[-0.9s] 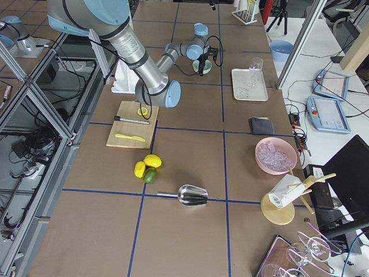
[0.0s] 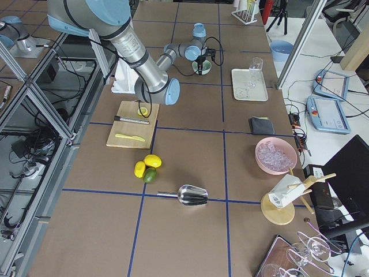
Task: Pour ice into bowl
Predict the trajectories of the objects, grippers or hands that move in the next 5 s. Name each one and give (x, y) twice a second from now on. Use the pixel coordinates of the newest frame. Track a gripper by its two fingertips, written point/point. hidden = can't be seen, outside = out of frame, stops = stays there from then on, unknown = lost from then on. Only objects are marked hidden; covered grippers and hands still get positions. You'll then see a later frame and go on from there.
light green bowl: (202, 66) (206, 64) (210, 61) (213, 85) (213, 115) (208, 138) (205, 147) (204, 148) (203, 148) hidden hidden
robot's left gripper: outside/(219, 0) outside outside outside stops
robot's right gripper: (200, 73)/(200, 74) (203, 66)/(203, 67) (211, 68)/(211, 69) (220, 91)/(220, 92) (212, 128)/(212, 129) (206, 155)/(206, 156) (202, 156)/(202, 157) (202, 152)/(201, 160) (207, 155)/(207, 172) (212, 168)/(216, 188) (207, 174)/(210, 195)

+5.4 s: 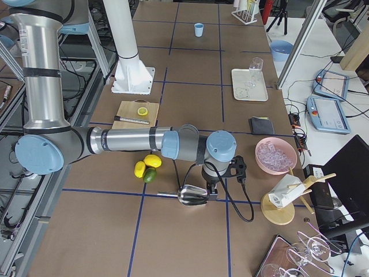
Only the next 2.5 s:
robot's right gripper: (208, 173)/(209, 195) (208, 175)/(209, 197) (211, 179)/(211, 201) stops

